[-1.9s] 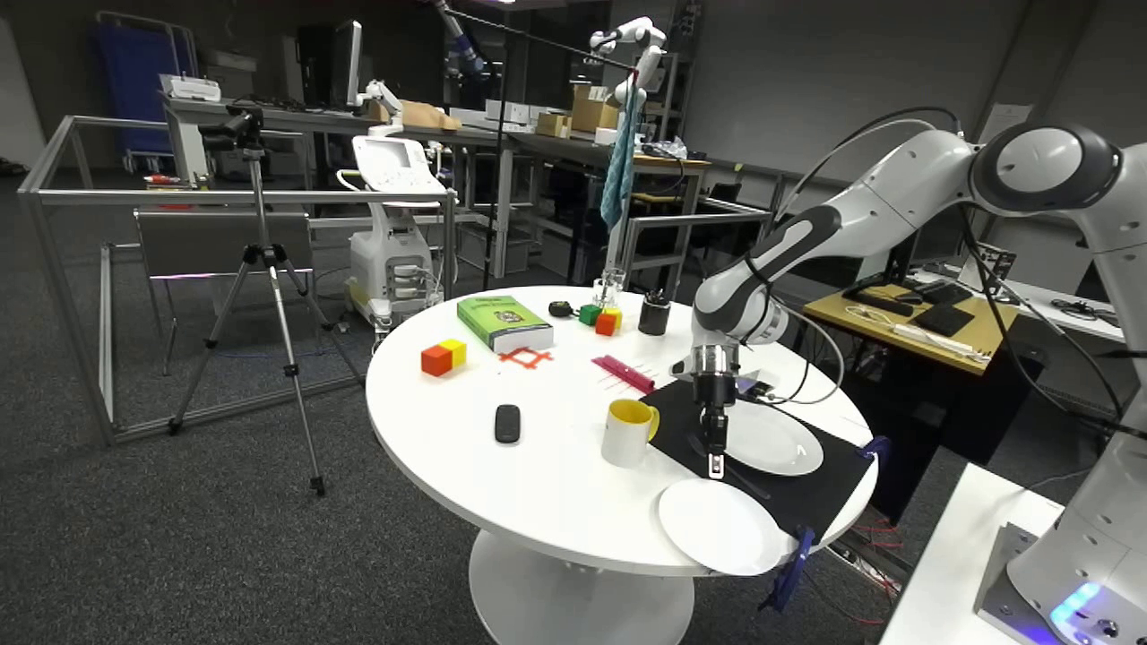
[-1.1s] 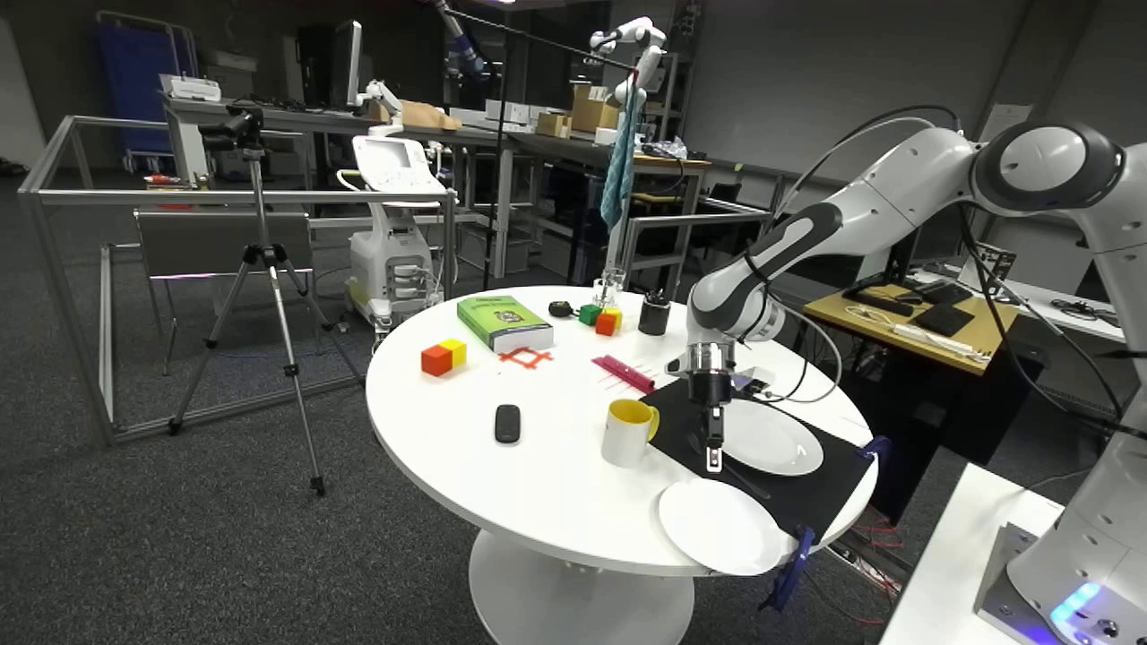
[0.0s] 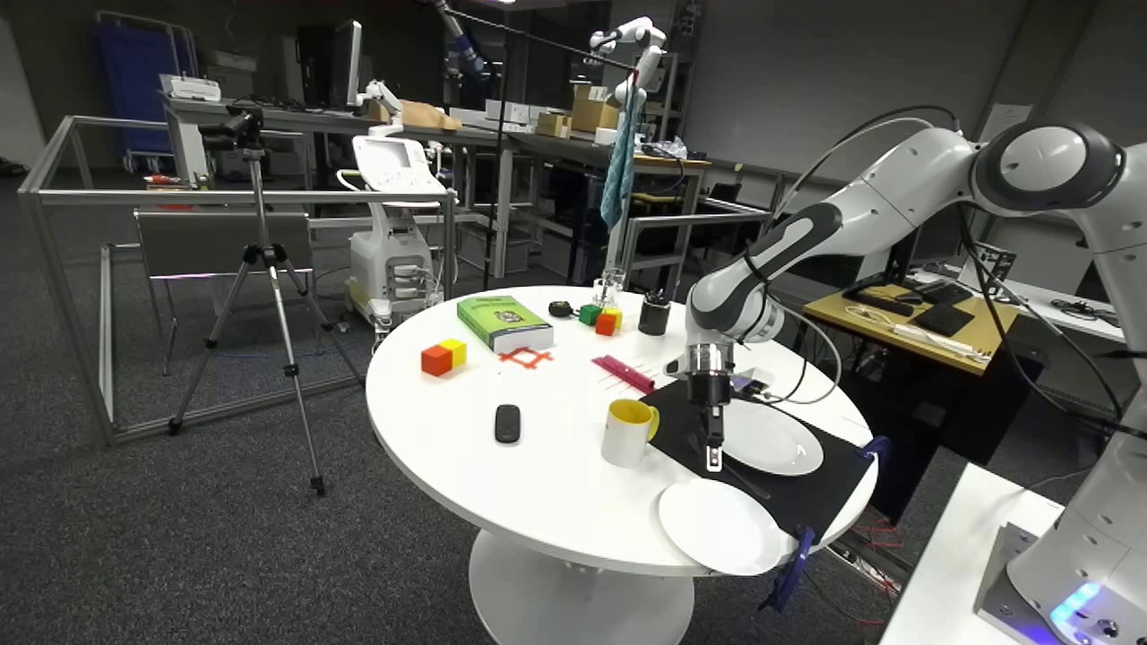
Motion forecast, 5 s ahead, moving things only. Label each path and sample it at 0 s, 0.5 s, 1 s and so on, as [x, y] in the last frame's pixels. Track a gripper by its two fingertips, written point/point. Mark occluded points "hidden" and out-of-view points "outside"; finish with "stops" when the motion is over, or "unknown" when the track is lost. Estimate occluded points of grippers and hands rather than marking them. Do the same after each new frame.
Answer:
gripper: [706, 471]/[714, 472] [705, 472]/[714, 473] [705, 475]/[714, 476] [706, 480]/[714, 481] [705, 482]/[713, 481] [704, 485]/[713, 483] [703, 490]/[712, 485] [703, 501]/[709, 498] [704, 502]/[704, 501] [702, 499]/[702, 498] [697, 481]/[697, 481]

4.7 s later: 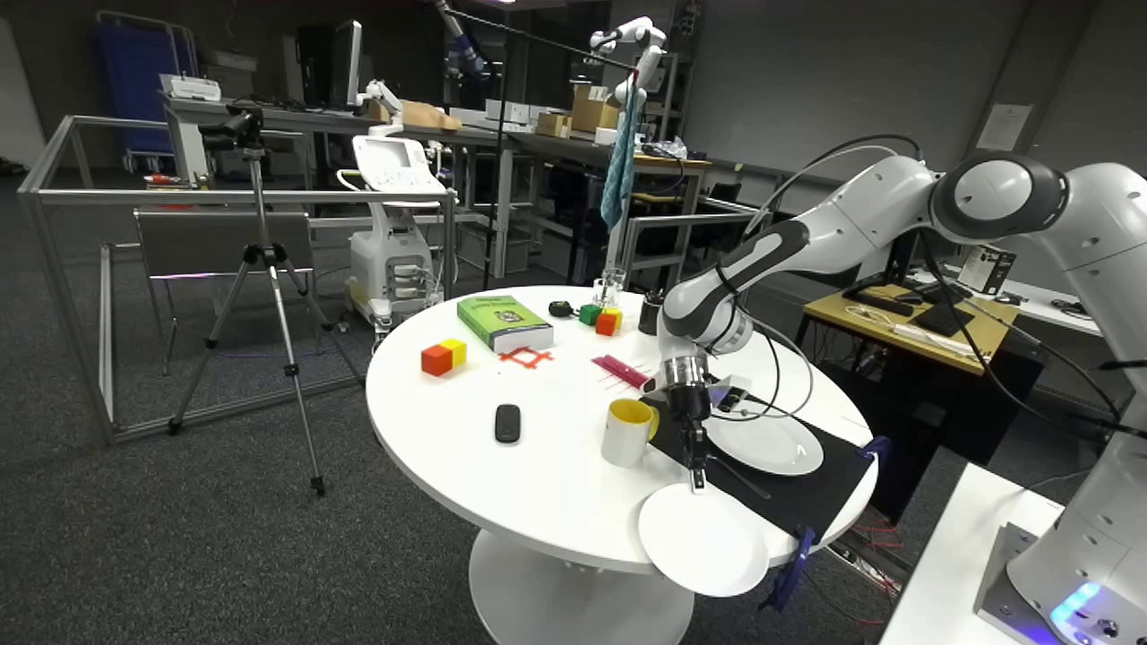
small white plate: [704, 539] [700, 502] [695, 465] [703, 431] [719, 401] [740, 381] [758, 369] [763, 366] [763, 369] [762, 375] [757, 385]
gripper: [700, 495]/[700, 495] [693, 462]/[693, 462] [693, 426]/[694, 426] [704, 394]/[705, 393] [730, 372]/[731, 372] [759, 361]/[759, 360] [784, 356]/[784, 355] [790, 359]/[790, 358] [790, 359]/[790, 358] [790, 364]/[790, 364] [785, 377]/[784, 376]

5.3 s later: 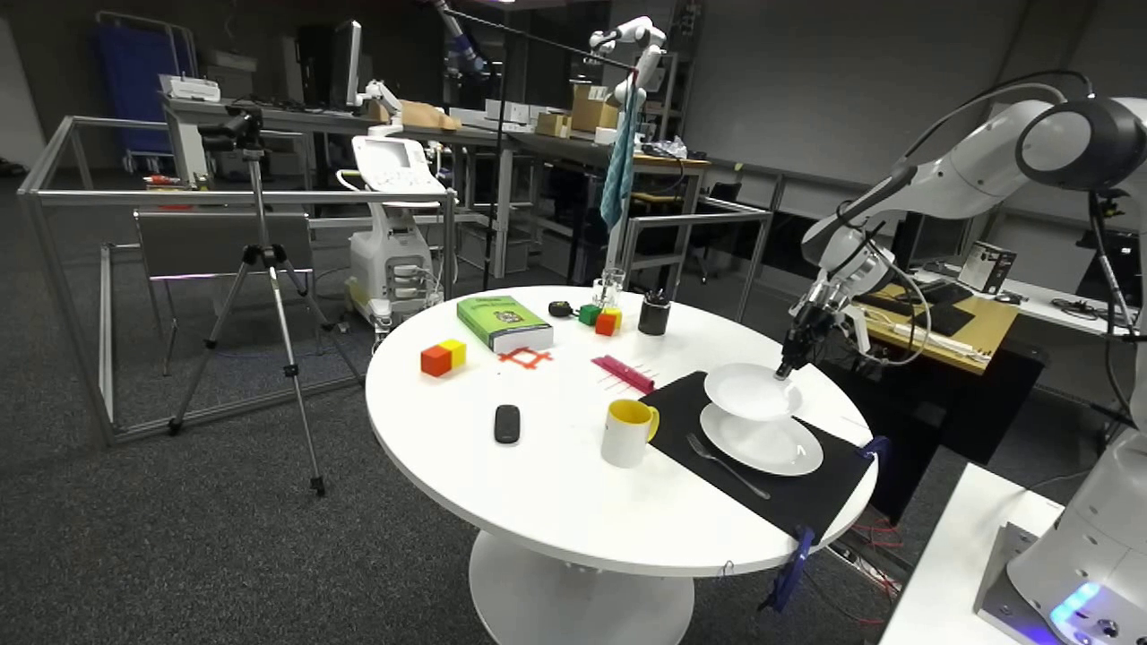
small white plate: [753, 391] [747, 397] [744, 405] [748, 409] [753, 410] [756, 421] [760, 429] stops
gripper: [780, 382]/[780, 381] [774, 387]/[774, 387] [772, 396]/[772, 396] [775, 399]/[775, 398] [780, 400]/[779, 400] [782, 411]/[782, 410] [787, 417]/[787, 416] stops

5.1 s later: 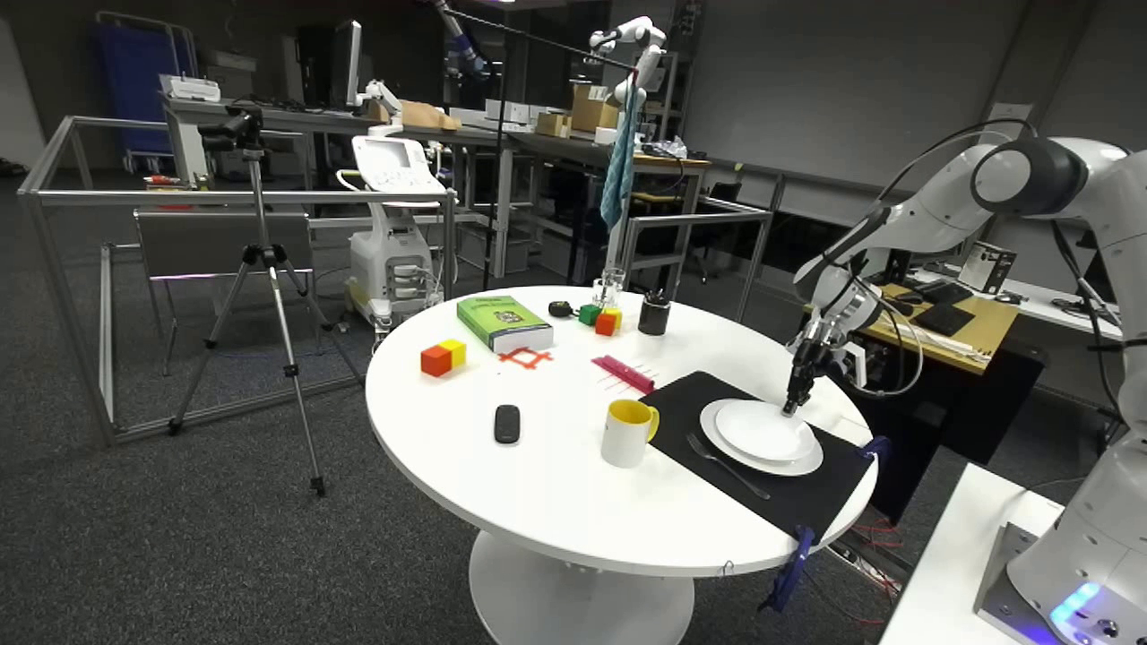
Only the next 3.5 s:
gripper: [788, 418]/[787, 418] [787, 421]/[787, 420] [787, 424]/[786, 419] [788, 421]/[785, 405] [788, 400]/[786, 382] [792, 364]/[793, 349] [803, 332]/[807, 317] [813, 311]/[817, 299]

